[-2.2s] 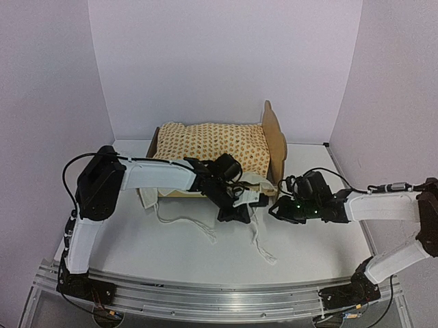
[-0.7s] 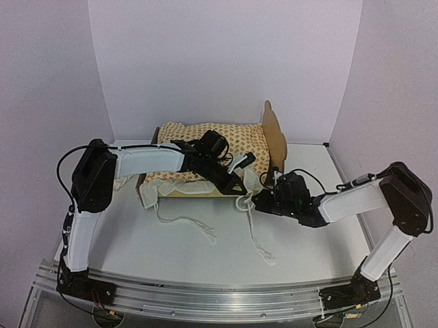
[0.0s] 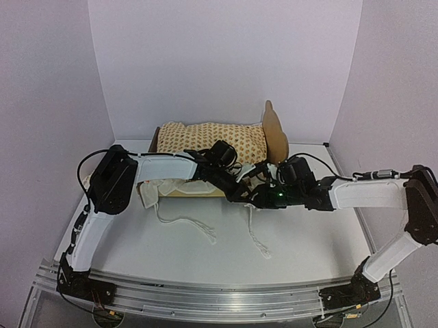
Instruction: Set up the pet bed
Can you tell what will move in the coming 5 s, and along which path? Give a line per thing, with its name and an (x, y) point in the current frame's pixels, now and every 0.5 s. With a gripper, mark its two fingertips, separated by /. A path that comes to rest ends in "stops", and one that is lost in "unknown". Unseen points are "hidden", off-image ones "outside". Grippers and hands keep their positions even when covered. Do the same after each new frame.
robot's left gripper: (253, 201)/(253, 201) (256, 201)/(256, 201) (258, 201)/(258, 201) (258, 200)/(258, 200) (258, 198)/(258, 198) (259, 199)/(259, 199) (258, 201)/(258, 201) (258, 199)/(260, 209) (251, 219)/(242, 234) (265, 236)/(252, 252) (254, 242)/(254, 242)
robot's right gripper: (247, 199)/(254, 199) (254, 201)/(270, 200) (288, 207)/(299, 206) (276, 204)/(285, 204) (266, 199)/(275, 200) (262, 200)/(269, 200) (264, 200)/(264, 200) (273, 202)/(273, 202) (274, 201)/(275, 201) (269, 203)/(269, 203) (269, 200)/(269, 200)

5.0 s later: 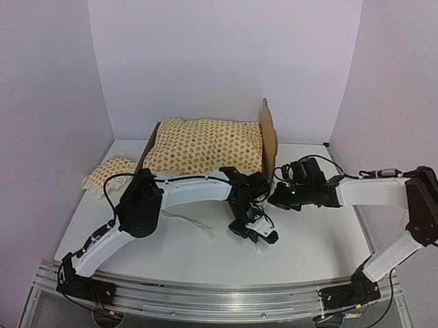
patterned mattress with white ruffle and ties: (204, 154) (204, 154) (204, 154) (204, 154) (204, 154) (204, 154) (204, 154) (204, 154) (205, 154) (211, 158) (211, 160)
robot's left gripper: (254, 242)/(254, 242) (233, 227)/(233, 227) (212, 227)/(212, 227) (220, 218)/(220, 218) (220, 220)/(220, 220) (269, 232)/(264, 246) (231, 188)/(223, 209) (145, 157)/(151, 179) (149, 174)/(150, 175) (153, 171)/(153, 171) (157, 166)/(157, 166)
robot's right gripper: (269, 200)/(269, 200) (284, 186)/(284, 186) (310, 161)/(310, 161) (328, 156)/(328, 156) (326, 154)/(326, 154) (308, 208)/(319, 214) (274, 164)/(291, 163) (234, 181)/(253, 167) (260, 178)/(260, 178) (281, 174)/(282, 174) (258, 181)/(276, 168)

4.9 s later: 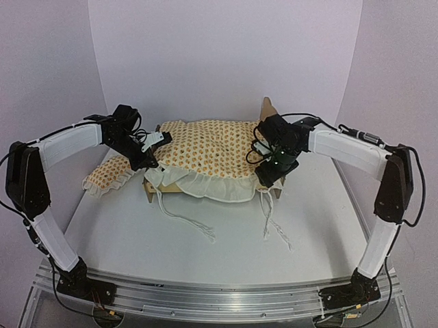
robot's left gripper: (157, 166)/(157, 166) (155, 155)/(161, 168) (138, 147)/(152, 154) (135, 161)/(149, 167) (126, 188)/(139, 184) (129, 214)/(139, 205) (143, 231)/(152, 218) (151, 226)/(151, 226) (153, 202)/(153, 202) (153, 191)/(154, 191) (154, 194)/(154, 194)
robot's right gripper: (262, 184)/(279, 171) (223, 164)/(244, 155) (176, 218)/(191, 208) (186, 226)/(193, 222) (179, 216)/(188, 210) (184, 222)/(184, 222) (159, 240)/(159, 240) (157, 242)/(157, 242) (155, 222)/(174, 215) (144, 196)/(155, 195) (148, 200)/(153, 200)

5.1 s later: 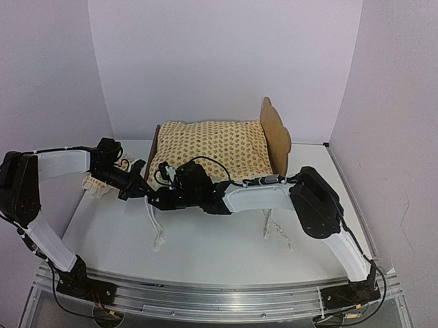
robot's left gripper: (154, 194)/(154, 194) (151, 195)/(151, 195) (142, 178)/(152, 179) (149, 156)/(156, 168) (148, 143)/(151, 160) (156, 150)/(155, 170) (157, 157)/(157, 157) (160, 137)/(160, 137) stops
robot's right gripper: (150, 200)/(153, 200) (178, 200)/(179, 200) (173, 172)/(173, 172) (165, 156)/(165, 156) (160, 144)/(160, 144) (159, 150)/(159, 150) (161, 167)/(163, 166) (153, 185)/(164, 184) (156, 190)/(168, 189) (153, 171)/(162, 172) (165, 179)/(165, 179)

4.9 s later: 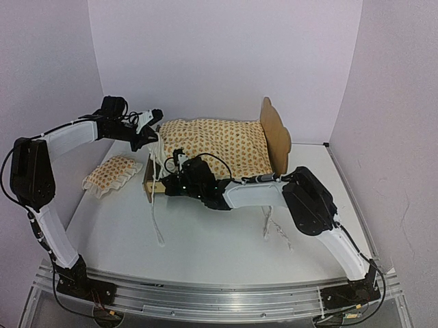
robot's left gripper: (159, 138)/(159, 138) (159, 140)/(159, 140) (160, 146)/(160, 146) (158, 147)/(158, 148) (160, 147)/(160, 147) (160, 145)/(160, 145) (160, 145)/(160, 145) (160, 145)/(160, 145) (161, 145)/(161, 145) (158, 143)/(160, 148) (146, 113)/(153, 132)
robot's right gripper: (164, 180)/(164, 180) (177, 175)/(177, 175) (177, 178)/(186, 174) (166, 177)/(182, 173) (169, 189)/(181, 189) (172, 191)/(182, 192) (173, 190)/(182, 192) (170, 181)/(172, 182) (168, 168)/(168, 168) (174, 175)/(174, 175) (178, 175)/(179, 175)

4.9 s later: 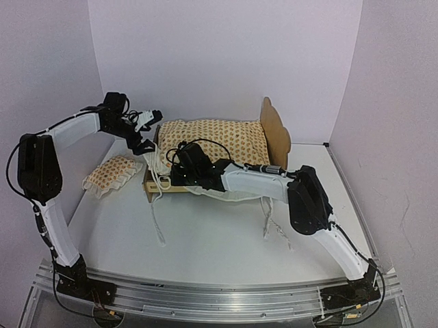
wooden pet bed frame: (220, 159) (220, 159) (220, 159) (220, 159) (220, 159) (220, 158) (224, 155) (226, 157) (228, 160) stops
patterned mattress with white ruffle and ties: (214, 159) (212, 160) (211, 161) (211, 161) (213, 160) (215, 160) (219, 157) (221, 158) stops
robot's left gripper: (150, 131)/(156, 149) (150, 120)/(154, 131) (174, 162)/(175, 173) (169, 177)/(171, 194) (168, 176)/(169, 186) (172, 193)/(173, 202) (181, 191)/(181, 192) (192, 179)/(192, 180) (193, 179)/(193, 180) (189, 198)/(190, 200) (184, 190)/(189, 200)
robot's right gripper: (176, 175)/(177, 175) (179, 169)/(181, 169) (185, 170)/(189, 170) (196, 174)/(202, 174) (200, 175)/(206, 176) (200, 175)/(205, 175) (199, 183)/(204, 183) (194, 208)/(201, 207) (198, 200)/(204, 200) (204, 195)/(211, 195) (206, 191)/(214, 191)

